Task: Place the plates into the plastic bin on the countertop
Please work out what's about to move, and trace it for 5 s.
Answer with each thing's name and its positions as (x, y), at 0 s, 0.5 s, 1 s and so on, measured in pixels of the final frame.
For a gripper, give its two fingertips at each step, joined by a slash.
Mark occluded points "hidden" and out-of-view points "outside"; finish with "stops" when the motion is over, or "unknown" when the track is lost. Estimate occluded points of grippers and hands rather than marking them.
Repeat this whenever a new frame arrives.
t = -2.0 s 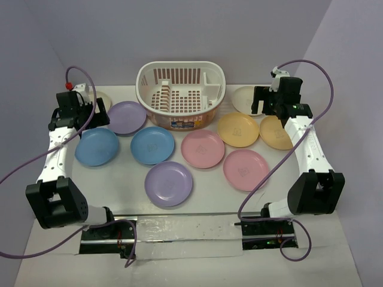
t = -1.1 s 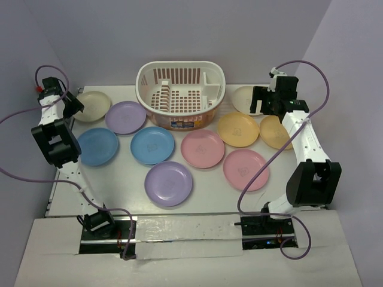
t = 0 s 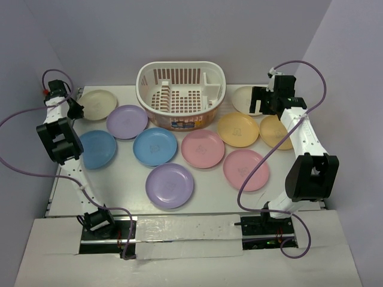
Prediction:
cream plate: (98, 105) (75, 79) (139, 41) (174, 79) (183, 90) (183, 96) stops
cream plate: (251, 100) (251, 100) (251, 100) (251, 100) (251, 100) (251, 100) (251, 100) (251, 100) (247, 99) (248, 82) (249, 51)
robot's left gripper: (82, 117)/(82, 117) (57, 93)/(57, 93) (103, 46)/(103, 46) (158, 75)/(158, 75) (164, 85)/(164, 85) (159, 89)/(176, 92) (156, 78)/(174, 80) (146, 70)/(165, 70) (136, 77)/(155, 76) (123, 84)/(142, 80) (115, 89)/(134, 84)
robot's right gripper: (251, 109)/(270, 111) (255, 103)/(275, 105) (264, 93)/(283, 99) (270, 91)/(287, 97) (266, 93)/(282, 99) (268, 91)/(280, 96) (265, 98)/(275, 103) (263, 102)/(272, 106) (262, 107)/(262, 107) (276, 101)/(276, 101) (267, 61)/(267, 61)

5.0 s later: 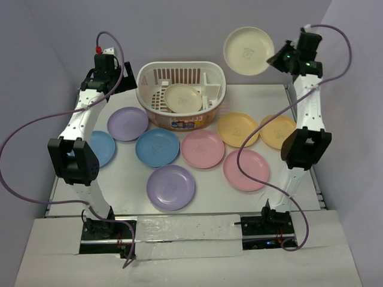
cream plate: (249, 51) (205, 74) (186, 91) (184, 98) stops
purple plate: (127, 124) (127, 124) (127, 124) (127, 124) (127, 124) (128, 122) (117, 103) (87, 53) (92, 55) (108, 55) (166, 68)
purple plate: (171, 188) (171, 188) (171, 188) (171, 188) (171, 188) (171, 188) (171, 188) (171, 188) (171, 188) (174, 191) (192, 139)
robot's left gripper: (115, 89)/(134, 84) (102, 99)/(121, 93) (91, 104)/(110, 96) (89, 108)/(106, 101) (100, 115)/(112, 112) (111, 120)/(114, 119) (104, 109)/(104, 109) (55, 52)/(55, 52) (65, 59)/(65, 59) (79, 57)/(79, 57) (144, 64)/(144, 64)
robot's right gripper: (267, 61)/(267, 61) (208, 68)/(208, 68) (204, 82)/(205, 82) (193, 83)/(210, 81) (198, 95)/(216, 89) (199, 151)/(213, 143) (197, 167)/(210, 159) (191, 174)/(202, 166) (188, 180)/(196, 174) (188, 180)/(188, 180) (210, 132)/(210, 132)

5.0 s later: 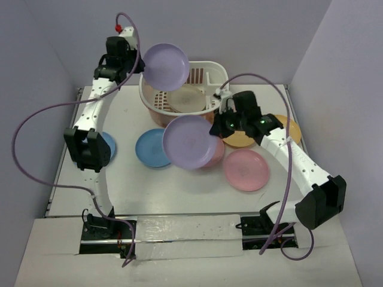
purple plate: (165, 67) (184, 89) (188, 97) stops
purple plate: (190, 142) (210, 97) (209, 74) (189, 80) (188, 91) (189, 97) stops
blue plate: (93, 150) (93, 150) (93, 150) (93, 150) (93, 150) (93, 150) (93, 152) (93, 151) (86, 125) (82, 105) (89, 83)
robot's left gripper: (144, 64)/(144, 64) (166, 85)/(166, 85) (151, 76)/(169, 77) (73, 49)/(98, 42) (57, 124)/(76, 113) (55, 156)/(71, 143) (70, 171)/(80, 161) (78, 166)/(79, 165) (66, 142)/(67, 141) (63, 119)/(63, 119) (61, 90)/(61, 90)
robot's right gripper: (210, 132)/(210, 132) (236, 95)/(236, 95) (231, 78)/(231, 78) (208, 80)/(208, 80) (201, 88)/(207, 88) (194, 85)/(212, 85) (189, 118)/(203, 103) (183, 168)/(178, 148) (175, 175)/(167, 162) (165, 171)/(158, 162) (161, 166)/(161, 166)

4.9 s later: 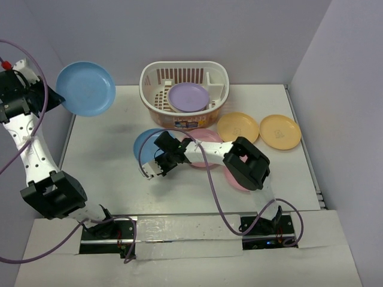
blue plate: (86, 88) (115, 51) (159, 70) (184, 88) (188, 96) stops
blue plate: (156, 147) (144, 156) (207, 124) (235, 95) (212, 72) (189, 69) (186, 85) (188, 91) stops
robot's left gripper: (63, 98)/(63, 98) (88, 56)/(88, 56) (146, 70)/(146, 70) (167, 86)/(167, 86) (160, 86)/(176, 84) (108, 35)/(129, 30) (110, 66)/(128, 60) (110, 66)/(128, 60) (145, 88)/(162, 86) (168, 143)/(184, 140) (173, 149)/(186, 146)
robot's right gripper: (162, 167)/(161, 166) (153, 177)/(152, 176) (205, 161)/(205, 160) (230, 117)/(230, 117) (208, 100)/(208, 99) (182, 86)/(182, 85) (181, 99)/(181, 99) (178, 103)/(182, 90) (216, 61)/(236, 46) (256, 121)/(276, 120) (251, 140)/(270, 140)

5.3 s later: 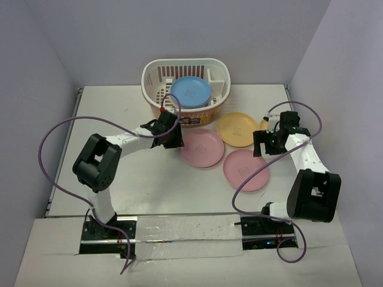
pink plate: (202, 148) (201, 150) (191, 150) (173, 114) (165, 78) (178, 78) (189, 92) stops
pink plate: (246, 170) (246, 170) (246, 170) (244, 169) (242, 154) (236, 113) (216, 73) (203, 78) (193, 88) (190, 91) (190, 91)
robot's left gripper: (177, 146)/(183, 145) (182, 151)/(183, 151) (171, 147)/(171, 147) (145, 125)/(145, 125) (143, 62)/(143, 62) (163, 81)/(163, 81) (161, 89)/(176, 85) (126, 36)/(146, 31) (112, 51)/(134, 46) (139, 72)/(159, 75) (213, 122)/(216, 140)
robot's right gripper: (254, 155)/(272, 153) (257, 159)/(275, 156) (256, 165)/(273, 161) (259, 164)/(261, 164) (262, 151)/(262, 151) (264, 103)/(264, 103) (239, 73)/(239, 73) (217, 71)/(217, 71) (200, 81)/(216, 81) (213, 81)/(231, 74) (266, 121)/(286, 117)

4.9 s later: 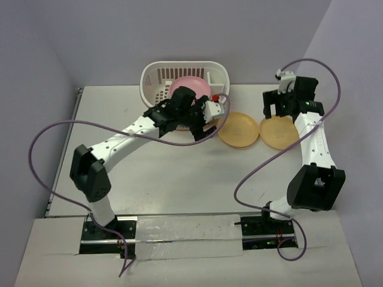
yellow plate: (238, 130) (238, 130) (238, 130) (230, 148) (229, 144) (205, 115) (182, 79) (186, 84) (190, 90) stops
yellow plate: (280, 132) (280, 132) (280, 132) (280, 132) (280, 132) (282, 130) (287, 120) (285, 101) (272, 82) (216, 63) (191, 79)
robot's left gripper: (207, 116)/(212, 135) (225, 136)/(224, 151) (230, 142)/(229, 148) (224, 164)/(224, 164) (221, 158)/(221, 158) (207, 134)/(207, 134) (188, 94)/(188, 94) (193, 98)/(193, 98) (195, 80)/(201, 97) (118, 33)/(137, 44) (108, 86)/(125, 89)
robot's right gripper: (263, 111)/(283, 106) (279, 126)/(299, 123) (282, 133)/(303, 129) (278, 144)/(292, 137) (268, 149)/(276, 143) (271, 142)/(271, 142) (272, 132)/(272, 132) (268, 111)/(268, 111) (267, 105)/(267, 105) (213, 88)/(213, 88) (185, 96)/(185, 96)

